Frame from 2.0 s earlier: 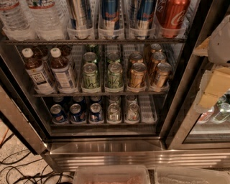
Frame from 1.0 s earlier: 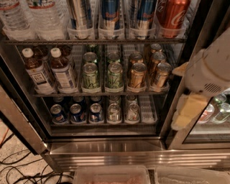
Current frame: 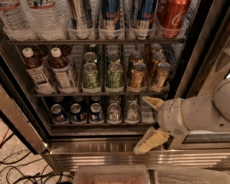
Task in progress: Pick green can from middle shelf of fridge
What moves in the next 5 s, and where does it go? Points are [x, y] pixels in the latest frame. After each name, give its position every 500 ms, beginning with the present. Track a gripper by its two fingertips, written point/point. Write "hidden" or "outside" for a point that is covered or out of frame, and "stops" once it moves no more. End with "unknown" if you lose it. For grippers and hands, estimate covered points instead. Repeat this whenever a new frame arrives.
robot gripper: [142, 98]/[135, 152] [132, 95]/[118, 144] [127, 90]/[108, 138] [128, 86]/[103, 130] [128, 81]/[98, 122] [127, 76]/[93, 114] [122, 71]/[87, 107] [121, 73]/[84, 107] [120, 77]/[81, 109] [120, 83]/[83, 109] [114, 84]/[86, 105]

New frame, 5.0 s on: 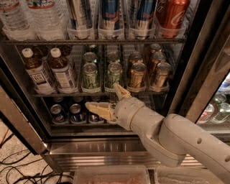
robot gripper: [114, 84]/[86, 105] [108, 87]/[91, 98] [108, 86]/[91, 99] [108, 82]/[90, 95] [109, 76]/[90, 89] [105, 74]/[89, 86] [102, 74]/[86, 85] [100, 72]/[83, 84] [98, 72]/[81, 83] [98, 71]/[81, 82] [99, 71]/[82, 81]

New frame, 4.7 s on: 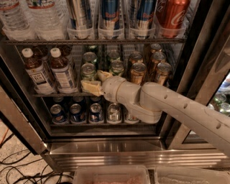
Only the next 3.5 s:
green soda can: [90, 77] [91, 76] [90, 74] [89, 72] [91, 80] [95, 94] [104, 108] [111, 116]
robot gripper: [98, 71]/[81, 82] [99, 71]/[82, 81] [99, 68]/[81, 79] [98, 64]/[80, 77] [99, 70]/[82, 86] [102, 82]/[87, 100] [111, 94]/[97, 115] [118, 101]/[103, 124]

